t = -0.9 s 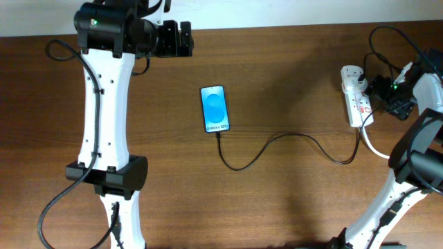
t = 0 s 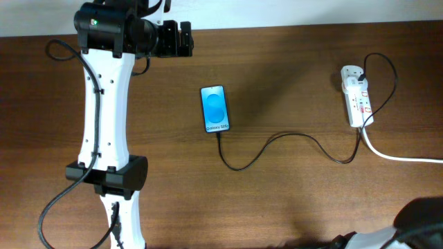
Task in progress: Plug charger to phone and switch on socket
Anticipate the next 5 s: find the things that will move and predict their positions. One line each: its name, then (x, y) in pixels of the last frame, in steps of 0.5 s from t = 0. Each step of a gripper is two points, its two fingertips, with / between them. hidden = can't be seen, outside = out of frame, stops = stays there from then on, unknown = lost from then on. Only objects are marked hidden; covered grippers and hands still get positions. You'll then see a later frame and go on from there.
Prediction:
robot's left gripper: (154, 48)/(191, 45) (154, 48)/(191, 45) (154, 48)/(191, 45) (154, 48)/(191, 45) (154, 48)/(191, 45) (154, 48)/(191, 45) (154, 48)/(191, 45) (154, 48)/(191, 45) (154, 48)/(191, 45) (154, 48)/(191, 45) (164, 68)/(200, 67)
robot's right gripper: outside (335, 74)/(366, 82) (324, 89)/(355, 96) (317, 92)/(360, 84) (324, 116)/(370, 104) (329, 131)/(376, 122) (326, 144)/(372, 134) (310, 145)/(349, 137) (302, 153)/(337, 146) stops

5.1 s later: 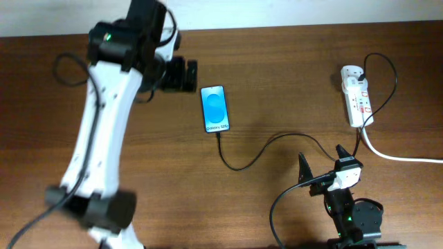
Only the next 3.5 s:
robot's left gripper: (157, 86)/(194, 85) (122, 121)/(162, 120) (120, 149)/(157, 148) (128, 156)/(164, 161) (124, 156)/(161, 161) stops

